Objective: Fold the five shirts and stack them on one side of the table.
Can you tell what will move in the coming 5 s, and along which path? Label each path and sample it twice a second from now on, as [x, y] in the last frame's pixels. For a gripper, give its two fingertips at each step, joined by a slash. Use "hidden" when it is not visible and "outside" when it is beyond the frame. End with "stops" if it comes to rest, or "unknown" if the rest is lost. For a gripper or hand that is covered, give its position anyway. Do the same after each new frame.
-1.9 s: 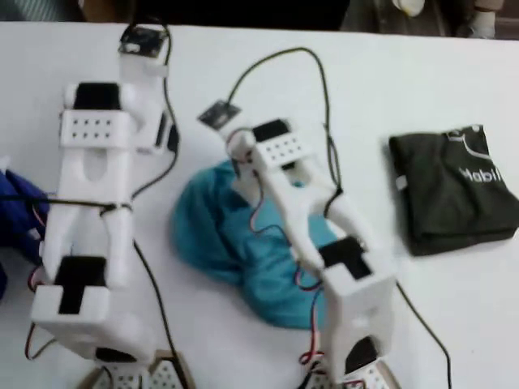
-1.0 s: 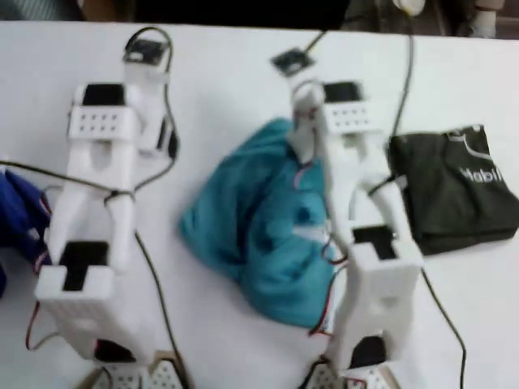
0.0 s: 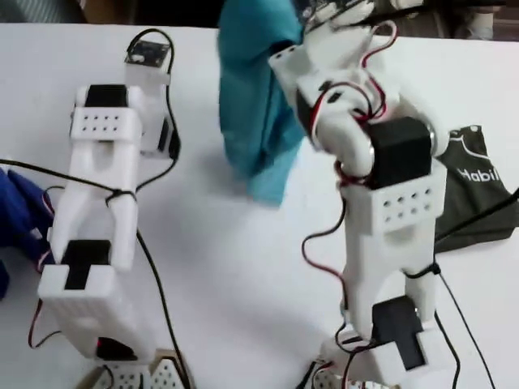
teal T-shirt: [264, 93] [246, 125] [229, 157] [230, 155] [230, 155] [230, 154] [220, 151] [201, 149] [190, 148] stops
left gripper: [156, 158]/[174, 158] [152, 156]/[171, 156] [149, 154]/[167, 154] [181, 160]/[202, 163] [220, 145]/[243, 153] [243, 150]/[262, 157] [189, 140]/[193, 141] [128, 121]/[133, 122] [106, 128]/[111, 128] stops
right gripper: [282, 34]/[292, 31] [252, 76]/[260, 72] [221, 118]/[229, 113] [285, 120]/[310, 112] [302, 139]/[326, 135] [303, 165]/[324, 164] [303, 165]/[324, 164] [283, 173]/[303, 168] [232, 190]/[250, 178] [232, 186]/[253, 181] [232, 180]/[253, 177]

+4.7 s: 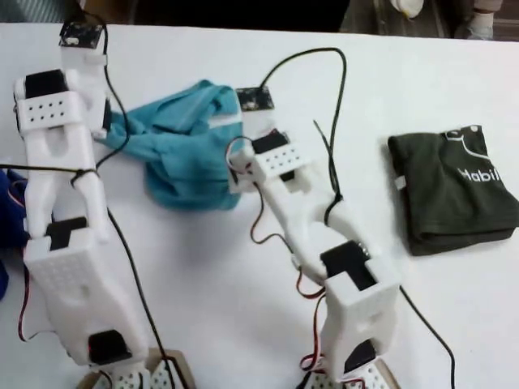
teal T-shirt: [187, 148] [186, 148] [185, 148] [184, 148] [182, 149] [181, 149] [181, 149] [183, 148] [207, 134] [239, 127] [267, 133]
left gripper: [105, 130]/[110, 130] [105, 130]/[110, 130] [105, 130]/[110, 130] [105, 130]/[110, 130] [105, 130]/[110, 130] [105, 130]/[110, 130] [105, 130]/[110, 130] [105, 130]/[110, 130] [121, 121]/[126, 122] [153, 135]/[168, 140] [176, 136]/[201, 144]
right gripper: [233, 185]/[254, 182] [231, 178]/[253, 174] [229, 173]/[251, 170] [224, 180]/[245, 176] [220, 186]/[240, 183] [216, 191]/[234, 188] [216, 190]/[227, 188] [225, 180]/[231, 178] [271, 125]/[277, 124] [309, 90]/[315, 89] [337, 77]/[343, 77]

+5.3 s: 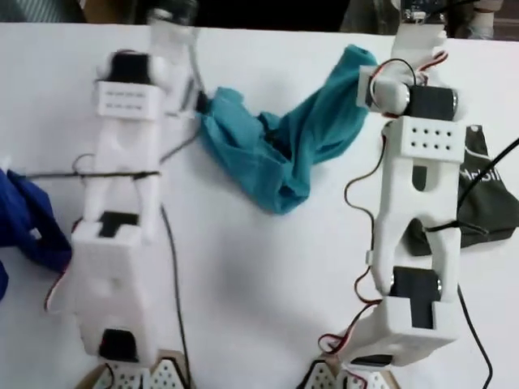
teal T-shirt: [285, 139] [286, 140] [275, 135] [263, 129] stops
left gripper: [180, 109]/[204, 113] [230, 153]/[256, 165] [185, 160]/[190, 162] [142, 143]/[155, 145] [147, 136]/[171, 139] [162, 154]/[185, 159] [143, 147]/[165, 152] [135, 138]/[156, 147] [151, 152]/[172, 161] [161, 156]/[182, 164] [167, 155]/[189, 162]

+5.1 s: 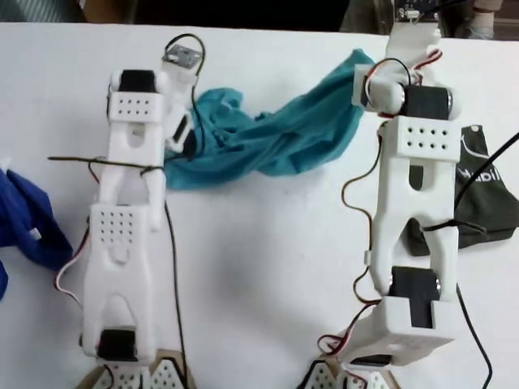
teal T-shirt: [262, 132] [262, 132] [262, 132] [258, 124] [280, 88] [272, 170] [234, 204] [226, 205] [250, 211] [278, 216] [296, 233]
left gripper: [168, 155]/[191, 161] [170, 159]/[192, 166] [170, 158]/[175, 160] [161, 116]/[166, 118] [116, 32]/[123, 32] [41, 34]/[49, 34] [19, 82]/[27, 83] [52, 115]/[58, 116] [9, 112]/[12, 113] [0, 111]/[5, 113] [2, 128]/[9, 129]
right gripper: [357, 66]/[363, 67] [357, 66]/[363, 67] [357, 66]/[363, 67] [347, 60]/[354, 59] [391, 11]/[402, 8] [456, 84]/[474, 84] [412, 97]/[426, 100] [388, 115]/[402, 117] [457, 119]/[479, 123] [502, 139]/[514, 137] [516, 183]/[517, 179]

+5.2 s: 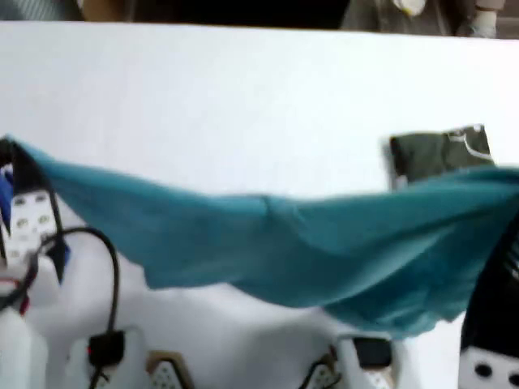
teal T-shirt: [298, 243] [274, 221] [250, 189] [239, 182] [237, 192] [235, 201] [236, 196] [237, 191] [238, 186] [239, 180] [238, 185]
left gripper: [3, 141]/[11, 141] [29, 118]/[37, 120] [64, 102]/[71, 103] [93, 105]/[99, 106] [95, 119]/[101, 120] [86, 133]/[92, 135] [86, 139]/[91, 141] [85, 145]/[91, 147] [85, 152]/[91, 153] [98, 135]/[104, 137] [99, 135]/[104, 137]
right gripper: [517, 203]/[517, 199] [449, 97]/[464, 96] [373, 27]/[386, 25] [332, 33]/[340, 30] [331, 68]/[339, 65] [339, 98]/[346, 94] [335, 82]/[342, 78] [330, 65]/[338, 61] [326, 49]/[333, 45] [314, 39]/[320, 35] [322, 59]/[329, 56]

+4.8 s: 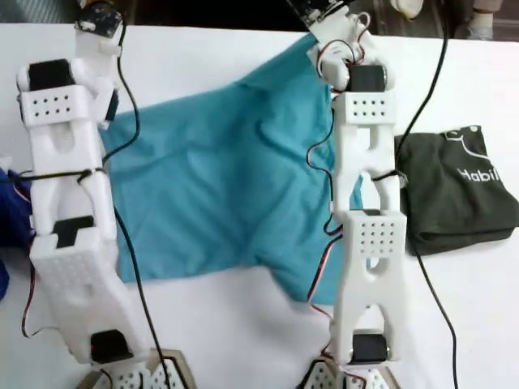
teal T-shirt: [238, 181] [238, 190] [244, 202] [248, 216] [250, 221] stops
left gripper: [100, 128]/[105, 130] [97, 146]/[103, 148] [95, 178]/[100, 180] [97, 202]/[103, 204] [98, 232]/[103, 234] [103, 243]/[108, 246] [106, 249]/[111, 252] [108, 254]/[113, 257] [108, 256]/[120, 261] [108, 255]/[131, 264] [108, 255]/[138, 266]
right gripper: [311, 45]/[318, 41] [338, 82]/[345, 79] [353, 101]/[360, 98] [353, 168]/[360, 165] [355, 218]/[362, 215] [361, 242]/[367, 239] [360, 257]/[366, 254] [358, 270]/[364, 267] [357, 275]/[364, 272] stops

